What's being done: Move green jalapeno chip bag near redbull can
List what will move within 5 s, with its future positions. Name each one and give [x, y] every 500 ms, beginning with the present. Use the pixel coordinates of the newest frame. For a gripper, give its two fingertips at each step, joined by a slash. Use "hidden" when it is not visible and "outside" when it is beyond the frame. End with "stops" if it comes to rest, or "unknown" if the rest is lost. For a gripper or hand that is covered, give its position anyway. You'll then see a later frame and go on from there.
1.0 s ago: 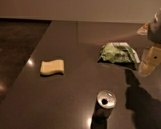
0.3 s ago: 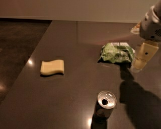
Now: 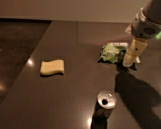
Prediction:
green jalapeno chip bag: [119, 53] [119, 53] [119, 53] [119, 53] [118, 54] [116, 54] [113, 55] [112, 62] [109, 71] [108, 76] [106, 77]
robot gripper: [127, 65]/[126, 31] [121, 60]/[123, 31] [120, 59]/[123, 33] [119, 59]/[122, 38] [118, 56]/[120, 44] [116, 53]/[117, 49] [113, 54]/[113, 50] [112, 60]/[111, 55] [110, 68]/[108, 62] [108, 72]/[107, 67] [107, 74]/[105, 68]

